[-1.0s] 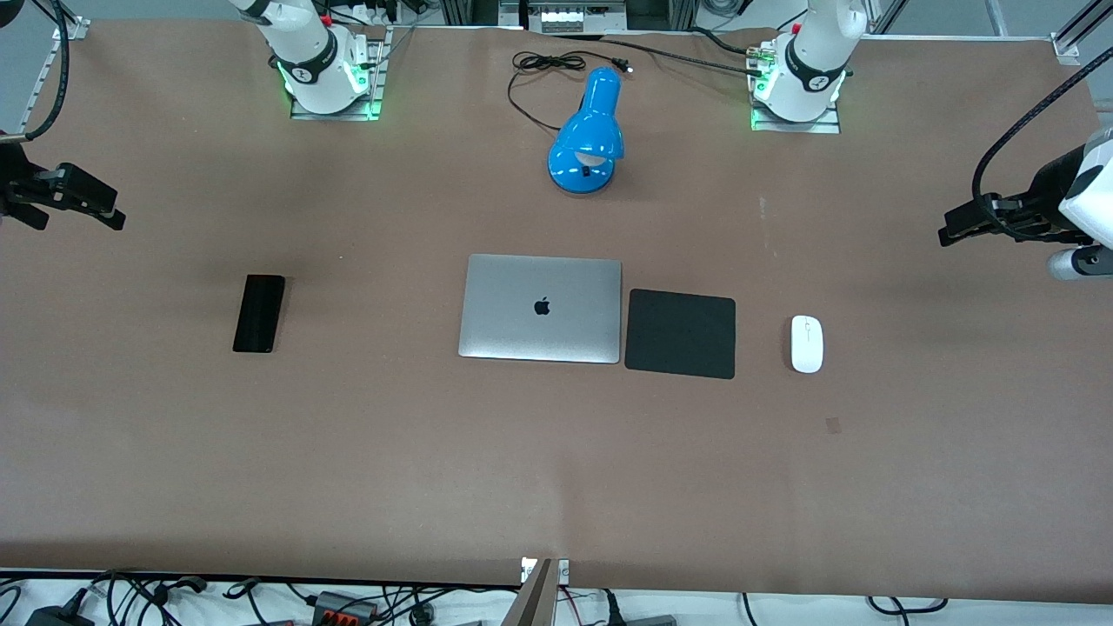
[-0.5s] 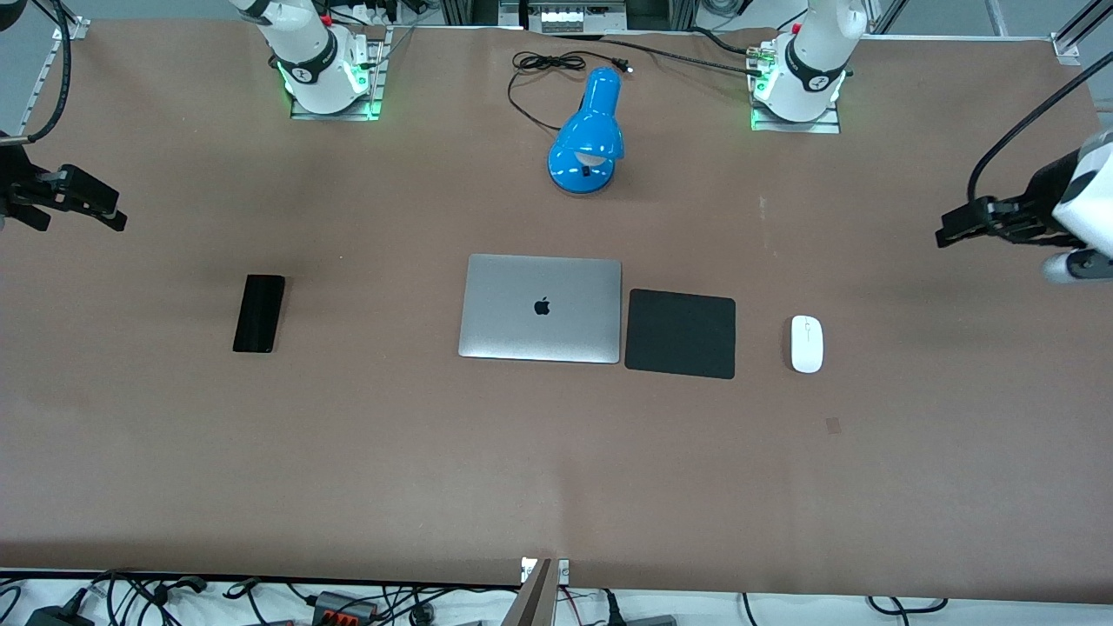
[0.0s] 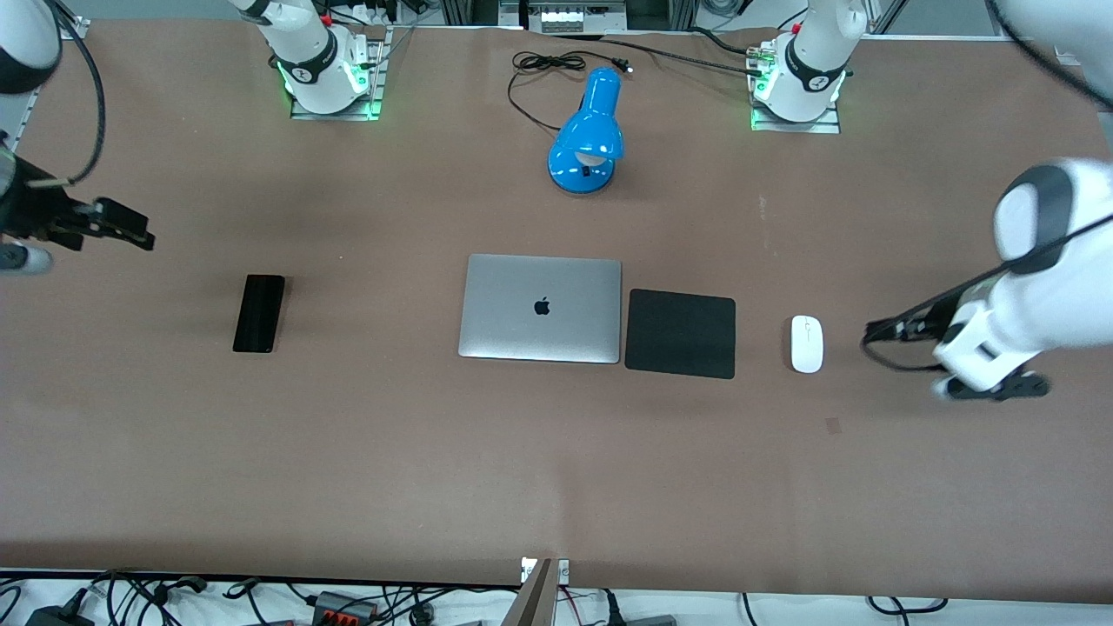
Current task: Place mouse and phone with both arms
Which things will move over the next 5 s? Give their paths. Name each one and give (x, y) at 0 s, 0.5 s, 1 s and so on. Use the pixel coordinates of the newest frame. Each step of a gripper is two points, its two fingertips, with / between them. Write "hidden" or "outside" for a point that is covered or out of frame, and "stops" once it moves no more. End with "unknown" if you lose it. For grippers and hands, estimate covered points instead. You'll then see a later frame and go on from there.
black phone: (259, 313) (259, 313) (259, 313) (259, 313) (259, 313) (259, 313) (269, 312) (279, 311) (288, 310) (355, 309) (404, 308)
white computer mouse: (805, 343) (805, 343) (805, 343) (805, 343) (805, 343) (805, 342) (773, 337) (742, 332) (710, 327) (700, 332) (693, 335)
robot's left gripper: (869, 336)/(926, 333) (811, 369)/(861, 375) (792, 351)/(837, 358) (788, 344)/(833, 351) (784, 344)/(828, 351) (784, 344)/(826, 351) (789, 346)/(818, 350) (772, 344)/(801, 350) (694, 332)/(725, 335) (683, 337)/(713, 341) (674, 336)/(704, 340)
robot's right gripper: (84, 244)/(149, 244) (161, 296)/(214, 297) (204, 304)/(250, 306) (229, 303)/(271, 307) (238, 301)/(279, 306) (242, 302)/(283, 307) (243, 303)/(283, 308) (247, 302)/(281, 306) (269, 301)/(308, 302) (333, 299)/(373, 302) (394, 296)/(430, 304)

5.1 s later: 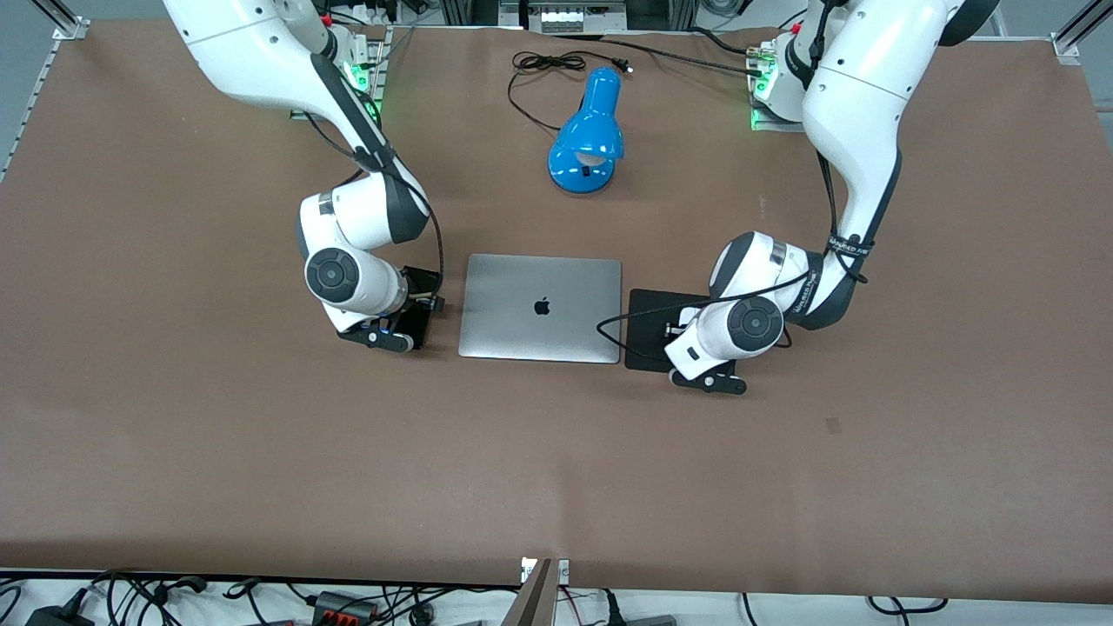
robot's left gripper: (672, 336)/(706, 341) (696, 341)/(745, 345) (860, 315)/(918, 307) (944, 281)/(1009, 267) (918, 263)/(985, 254) stops
robot's right gripper: (396, 295)/(432, 304) (402, 298)/(436, 306) (410, 295)/(445, 302) (406, 298)/(449, 307) (349, 306)/(402, 315) (229, 311)/(292, 318) (91, 319)/(157, 324) (34, 303)/(108, 305) (66, 271)/(135, 273) (67, 256)/(136, 257) (64, 241)/(133, 242)

